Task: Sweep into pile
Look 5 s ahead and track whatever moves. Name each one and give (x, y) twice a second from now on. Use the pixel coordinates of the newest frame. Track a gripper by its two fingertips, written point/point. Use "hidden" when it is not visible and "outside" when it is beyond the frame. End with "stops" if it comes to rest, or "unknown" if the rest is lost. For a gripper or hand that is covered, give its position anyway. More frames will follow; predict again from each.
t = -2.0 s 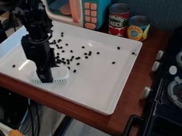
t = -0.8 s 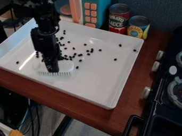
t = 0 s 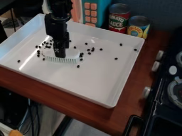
white scrub brush: (61, 55) (65, 46) (56, 41) (48, 35) (39, 30) (29, 40) (19, 50) (17, 58) (23, 61) (27, 58) (34, 51)
black beans: (64, 48) (66, 45) (66, 44) (66, 43) (67, 42) stops
black robot gripper: (61, 57)/(65, 48) (64, 48)/(68, 39) (55, 43)/(60, 33) (46, 38)/(51, 28) (37, 32)/(43, 22) (24, 43)/(33, 33) (12, 53)/(23, 43) (10, 62)/(21, 51) (16, 64)/(26, 53) (21, 62)/(30, 51) (29, 54)/(36, 45)

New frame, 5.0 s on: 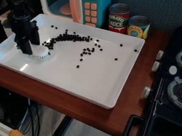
white scrub brush: (34, 51) (39, 46) (49, 41) (53, 39) (58, 37) (62, 34) (55, 34) (66, 65) (76, 83) (82, 72) (87, 55)
black beans: (68, 41) (69, 40) (71, 39) (72, 39) (73, 39) (74, 38) stops
black robot gripper: (29, 54)/(36, 45) (36, 48)/(43, 39) (44, 44)/(53, 36) (48, 41)/(57, 33) (53, 38)/(62, 31) (57, 35)/(67, 28) (51, 37)/(59, 27) (65, 70)/(70, 58) (75, 89)/(79, 75) (81, 76)/(84, 64) (88, 60)/(90, 49)

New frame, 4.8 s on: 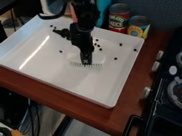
white scrub brush: (86, 60) (89, 48) (89, 39) (85, 39) (74, 39) (63, 40) (53, 48) (52, 49) (56, 43) (59, 37) (54, 29)
black beans: (75, 38) (74, 37) (73, 35) (72, 35) (72, 36) stops
black robot gripper: (87, 64)/(89, 53) (91, 53)/(91, 42) (93, 44)/(90, 34) (89, 43)/(85, 34) (78, 43)/(72, 34) (65, 44)/(61, 35) (51, 51)/(57, 41) (49, 51)/(56, 43) (53, 46)/(59, 37) (56, 40)/(60, 31) (50, 34)/(55, 22)

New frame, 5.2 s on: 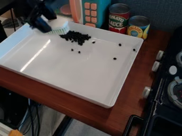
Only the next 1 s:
white scrub brush: (51, 26) (46, 53) (47, 65)
black robot gripper: (48, 32)/(53, 19) (40, 58)/(48, 46) (39, 70)/(49, 58)

